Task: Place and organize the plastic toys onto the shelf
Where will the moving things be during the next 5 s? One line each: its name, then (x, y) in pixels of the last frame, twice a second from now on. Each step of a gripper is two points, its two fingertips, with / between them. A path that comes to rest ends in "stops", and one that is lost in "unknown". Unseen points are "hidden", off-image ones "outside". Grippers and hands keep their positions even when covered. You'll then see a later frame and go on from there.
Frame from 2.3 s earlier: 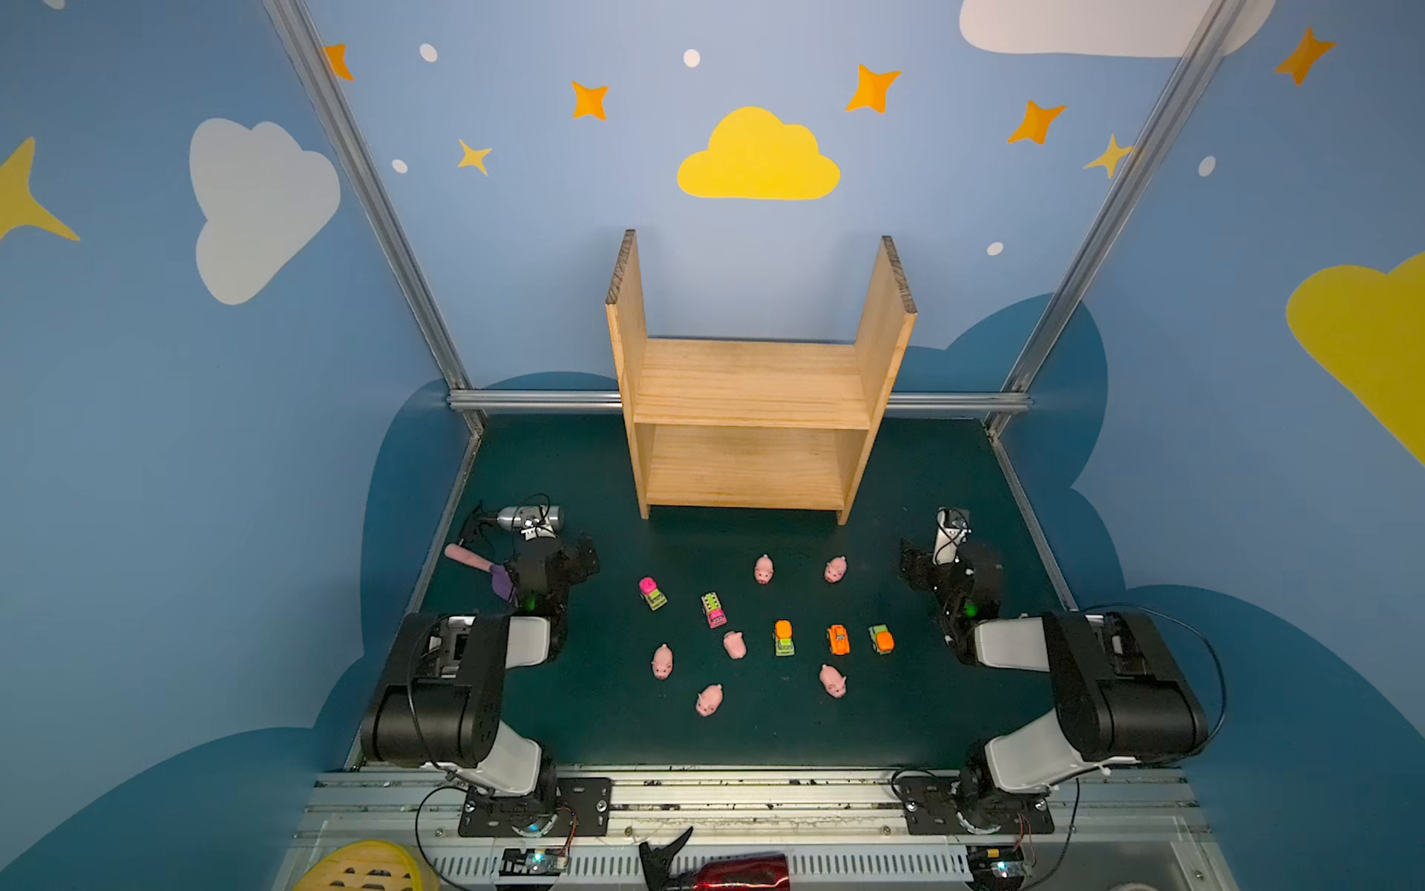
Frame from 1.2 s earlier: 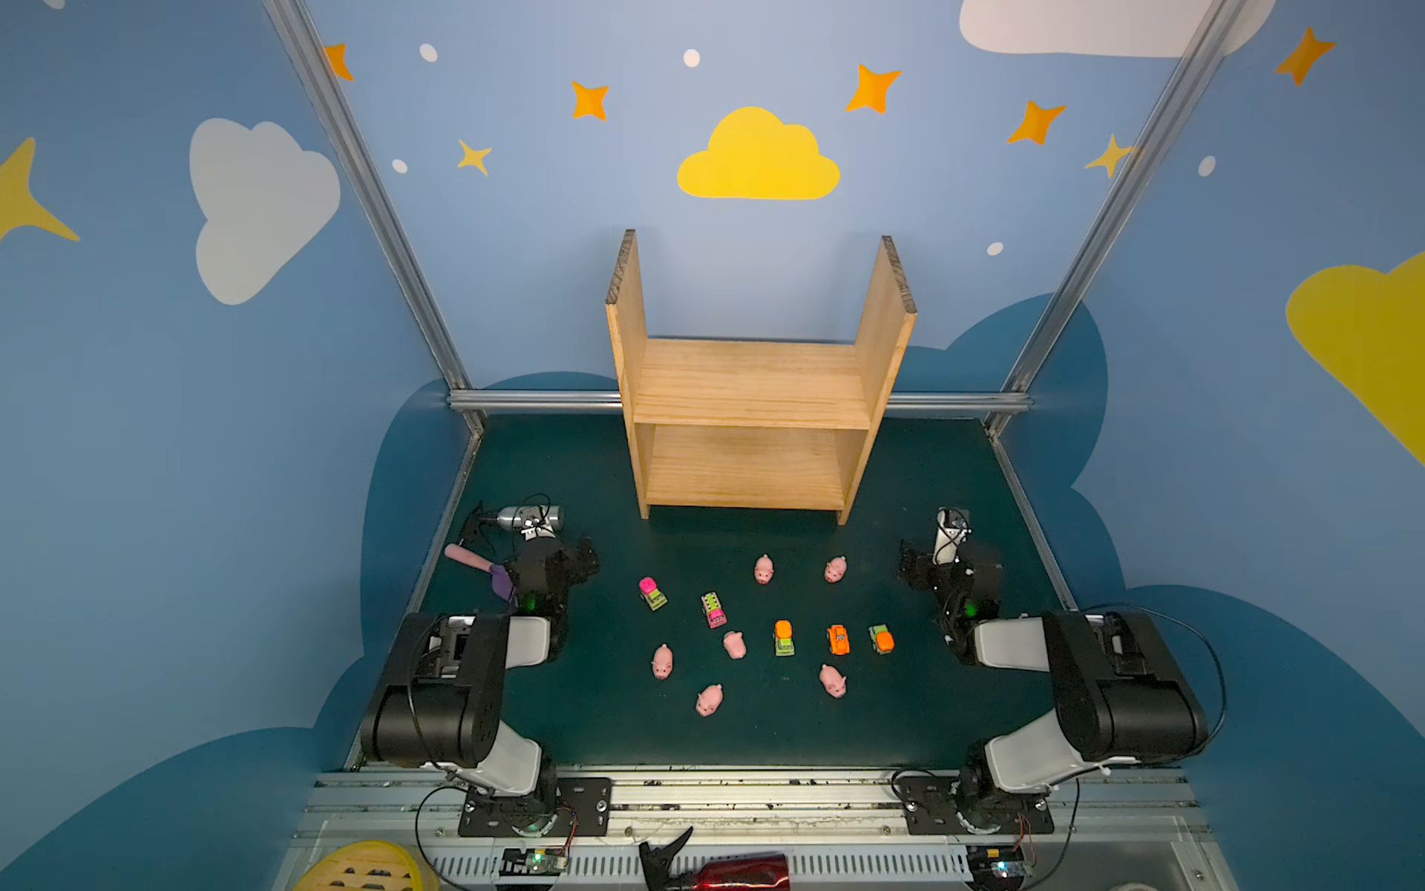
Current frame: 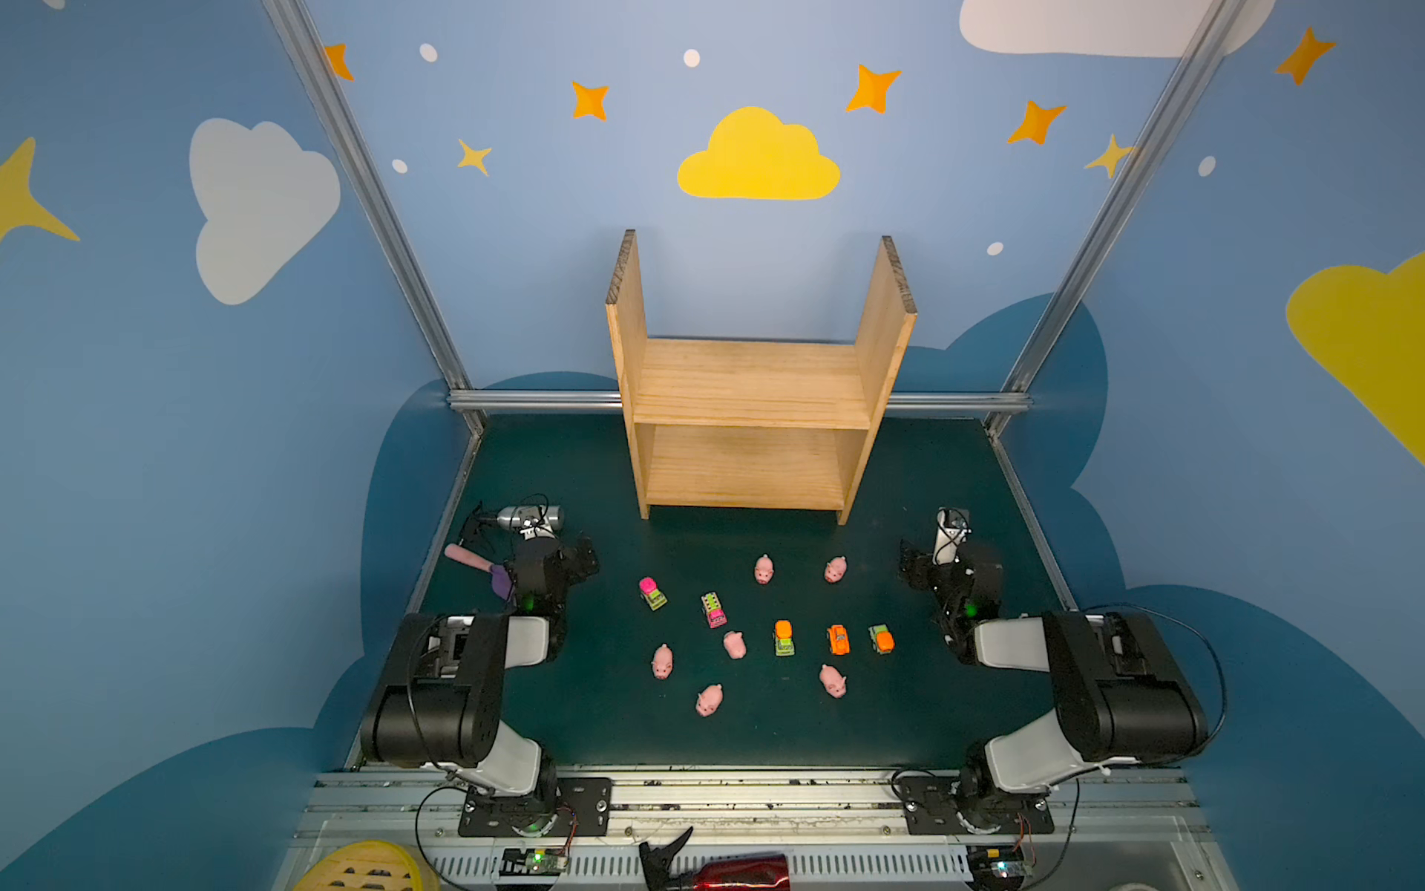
robot's left gripper: (530, 542)/(583, 533) (543, 514)/(599, 509) (619, 534)/(677, 546) (632, 580)/(687, 596) (626, 581)/(682, 597) (624, 582)/(680, 597) (623, 582)/(679, 597) (623, 583)/(679, 598) (622, 581)/(678, 596) (626, 573)/(683, 590) (656, 525)/(715, 544)
robot's right gripper: (905, 541)/(951, 542) (912, 497)/(961, 509) (868, 569)/(908, 578) (837, 591)/(874, 601) (814, 565)/(846, 575) (826, 571)/(855, 580) (828, 566)/(850, 573) (829, 565)/(845, 570) (827, 571)/(839, 573) (825, 570)/(837, 570) (825, 516)/(838, 513)

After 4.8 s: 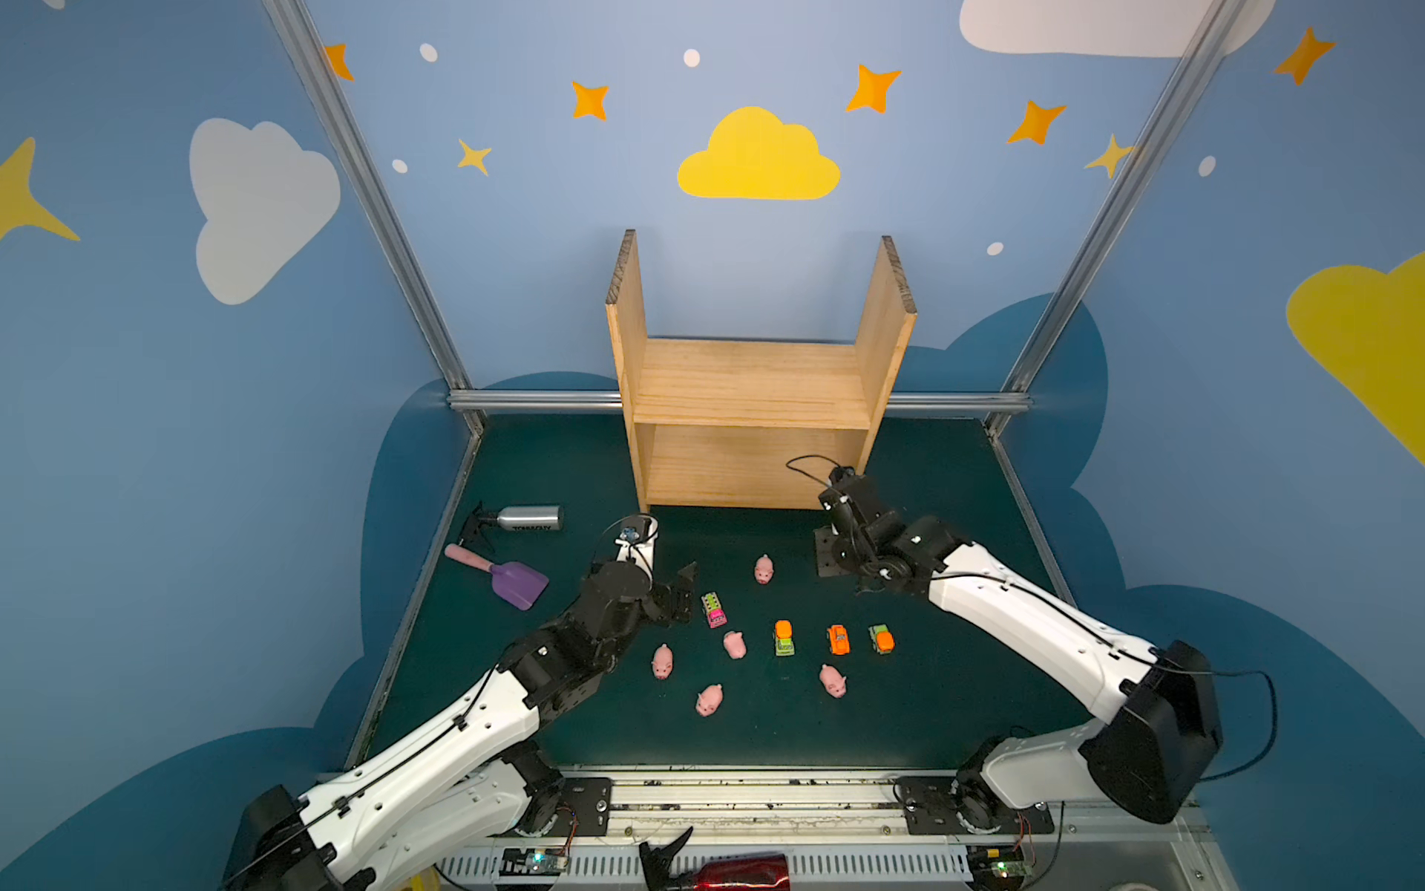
robot's left gripper: (639, 549)/(697, 567) (671, 493)/(732, 516) (683, 470)/(744, 497) (684, 470)/(743, 501) (681, 468)/(740, 499) (678, 466)/(737, 498) (670, 465)/(731, 497) (632, 479)/(699, 504) (610, 559)/(672, 573) (605, 598)/(665, 605) (596, 590)/(657, 596)
robot's right gripper: (824, 543)/(836, 542) (820, 468)/(833, 465) (818, 407)/(831, 404) (822, 402)/(836, 399) (819, 405)/(835, 401) (813, 402)/(841, 395) (802, 402)/(841, 395) (818, 406)/(864, 398) (802, 551)/(846, 539) (773, 583)/(810, 576) (747, 572)/(782, 568)

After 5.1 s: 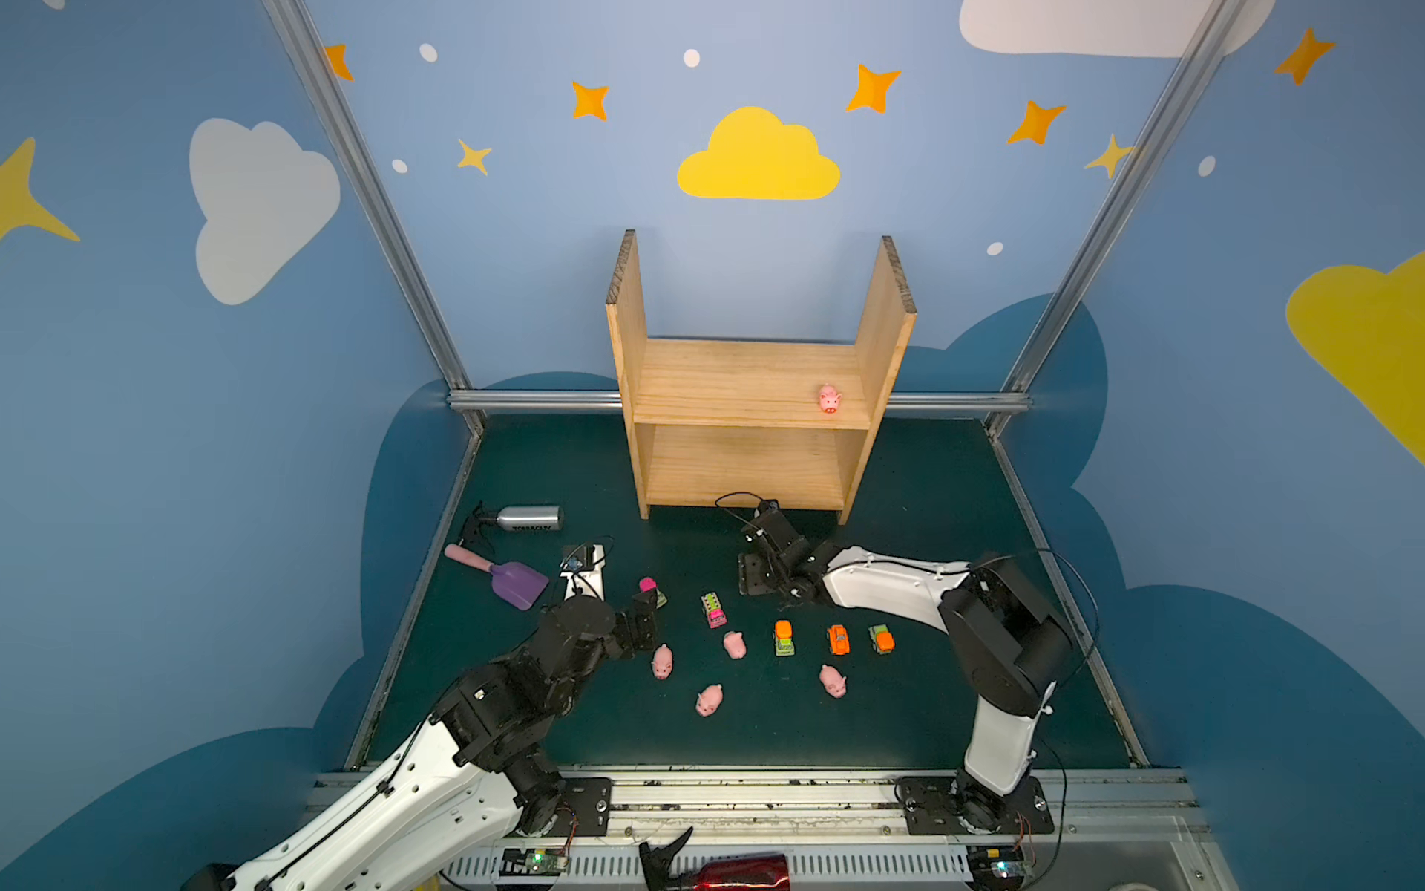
robot's left gripper: (595, 588)/(657, 595) (591, 583)/(653, 589) (586, 583)/(649, 588) (584, 584)/(646, 588) (588, 581)/(650, 586) (633, 541)/(695, 551) (650, 524)/(711, 536) (650, 522)/(711, 533) (647, 520)/(708, 531) (637, 522)/(699, 530) (617, 528)/(680, 535)
robot's right gripper: (744, 568)/(779, 564) (752, 566)/(781, 564) (751, 568)/(774, 567) (757, 570)/(767, 569) (755, 563)/(766, 561) (755, 476)/(770, 471) (772, 408)/(786, 404) (783, 405)/(796, 402) (784, 397)/(801, 393) (777, 386)/(805, 381) (769, 387)/(811, 378)

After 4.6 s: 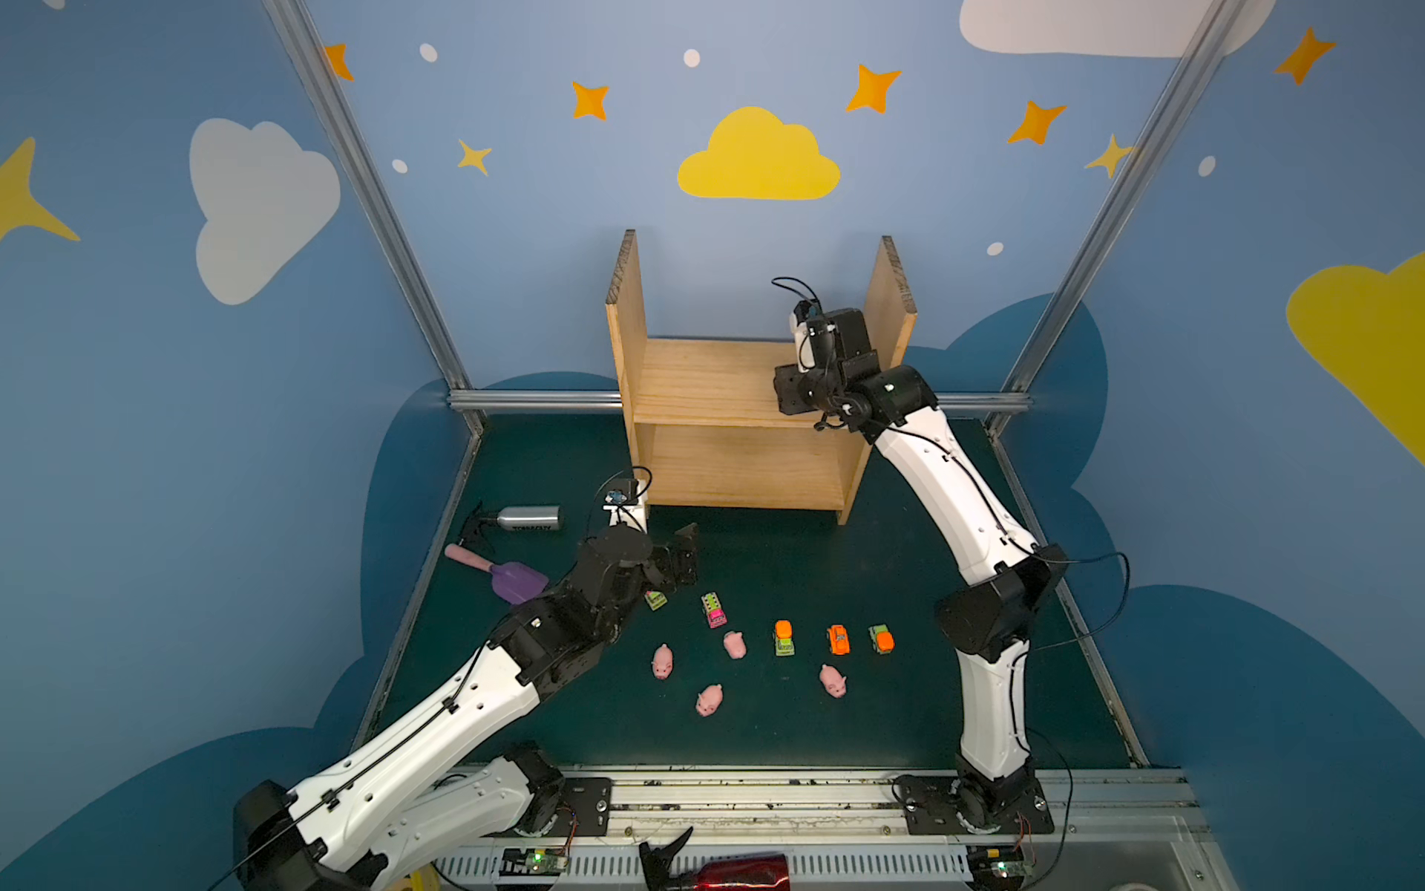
robot's left gripper: (634, 521)/(696, 529) (614, 534)/(678, 542) (634, 594)/(694, 608) (675, 650)/(732, 677) (692, 639)/(749, 663) (697, 626)/(753, 646) (674, 626)/(729, 642) (642, 633)/(696, 644) (637, 637)/(691, 647) stops
robot's right gripper: (776, 381)/(807, 376) (769, 393)/(812, 382) (802, 523)/(846, 511) (851, 655)/(894, 647) (847, 694)/(884, 687) (834, 693)/(868, 685) (822, 689)/(854, 680) (805, 682)/(831, 674) (798, 696)/(825, 686) stops

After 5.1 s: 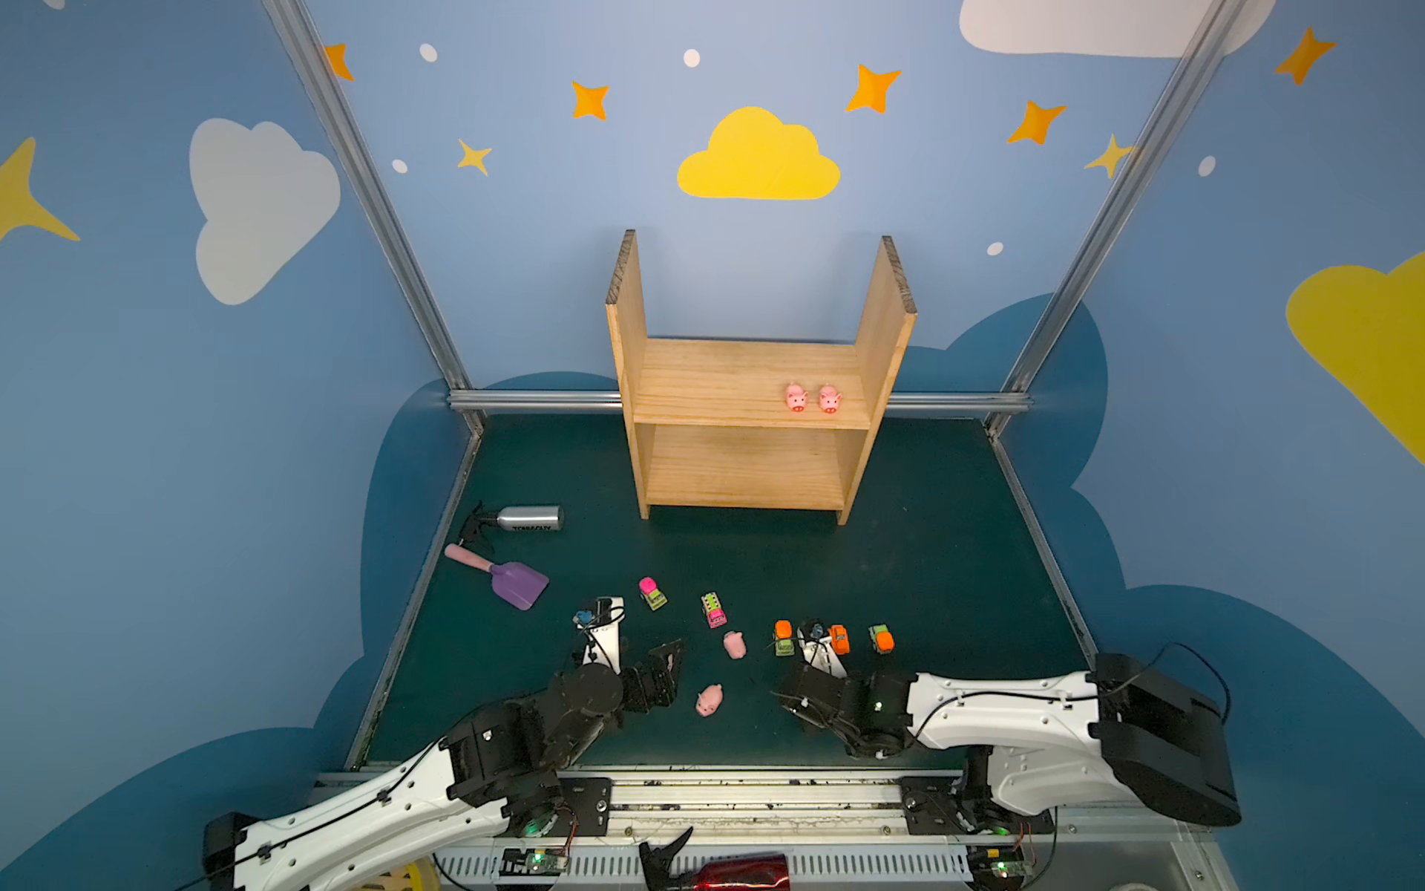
robot's left gripper: (632, 638)/(686, 649) (635, 610)/(693, 625) (621, 575)/(682, 591) (611, 567)/(673, 579) (607, 565)/(668, 575) (602, 564)/(664, 574) (601, 564)/(663, 572) (594, 564)/(656, 572) (583, 585)/(642, 590) (613, 654)/(662, 653) (625, 684)/(675, 686)
robot's right gripper: (805, 687)/(821, 681) (790, 608)/(807, 604) (757, 461)/(774, 457) (753, 391)/(769, 388) (755, 399)/(773, 395) (753, 395)/(771, 391) (745, 387)/(774, 382) (735, 370)/(772, 363) (734, 431)/(774, 416) (775, 573)/(819, 554) (796, 626)/(840, 608)

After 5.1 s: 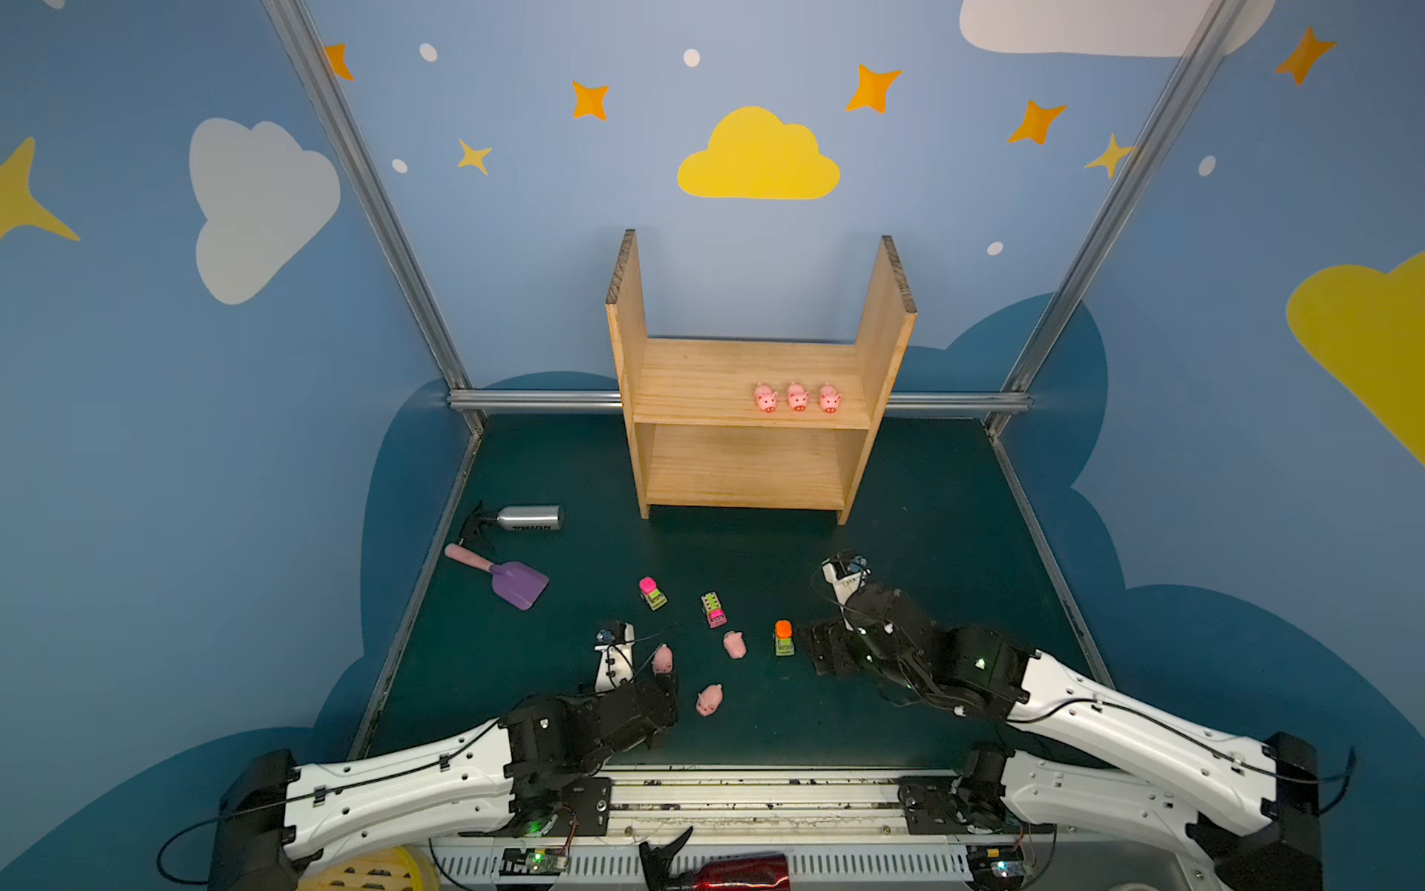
robot's left gripper: (626, 679)/(678, 681) (625, 673)/(672, 673) (631, 673)/(673, 673) (648, 667)/(687, 669) (653, 661)/(683, 661) (663, 659)/(684, 660) (664, 665)/(679, 665) (672, 639)/(686, 640) (685, 522)/(701, 523) (716, 399)/(731, 401) (714, 394)/(728, 395)
robot's right gripper: (801, 631)/(844, 615) (812, 635)/(856, 621) (813, 634)/(857, 620) (814, 633)/(858, 619) (818, 633)/(862, 620) (824, 639)/(867, 627) (827, 639)/(870, 629) (830, 639)/(872, 627) (835, 634)/(877, 621) (840, 614)/(884, 602) (839, 565)/(885, 553)

